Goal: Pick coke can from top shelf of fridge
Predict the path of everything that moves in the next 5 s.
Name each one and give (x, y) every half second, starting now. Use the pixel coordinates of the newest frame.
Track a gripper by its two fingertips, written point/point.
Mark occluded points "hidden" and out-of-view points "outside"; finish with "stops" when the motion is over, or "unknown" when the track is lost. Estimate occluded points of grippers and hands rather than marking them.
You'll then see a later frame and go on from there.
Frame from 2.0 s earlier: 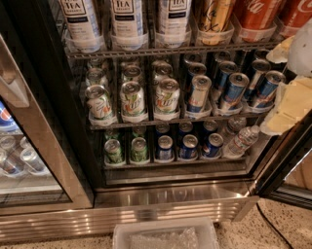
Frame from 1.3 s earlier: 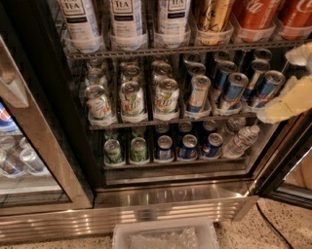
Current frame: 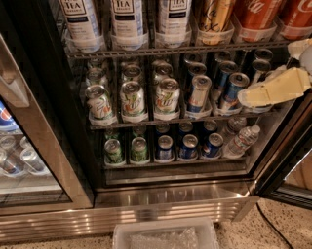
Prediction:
robot gripper: (240, 97)/(289, 48) (236, 95)/(285, 47) (225, 91)/(278, 45) (216, 83)/(279, 37) (208, 75)/(279, 30) (203, 66)/(283, 23) (206, 58)/(294, 16) (211, 52)/(285, 17) (217, 46)/(276, 18) (221, 40)/(279, 14) (226, 34)/(282, 10)

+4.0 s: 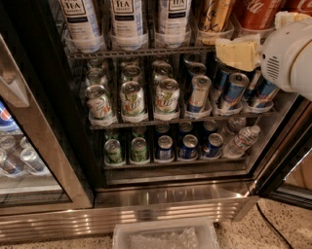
robot gripper: (217, 46)/(276, 18) (221, 40)/(279, 14) (226, 34)/(282, 10) (225, 32)/(287, 7) (226, 27)/(288, 5) (227, 24)/(288, 3) (231, 23)/(289, 3) (234, 22)/(290, 3) (239, 16)/(294, 2) (244, 9)/(296, 0) (243, 7)/(287, 0)

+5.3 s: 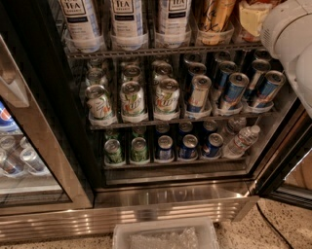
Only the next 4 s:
red coke can: (256, 15) (256, 15) (256, 15) (256, 15) (255, 15) (255, 8) (255, 4) (252, 10) (245, 29)
robot gripper: (241, 6)/(281, 1) (241, 6)/(279, 2) (240, 6)/(278, 2) (240, 6)/(278, 2) (240, 5)/(278, 1) (243, 1)/(281, 0) (243, 0)/(282, 0) (238, 3)/(275, 1) (226, 12)/(261, 4)

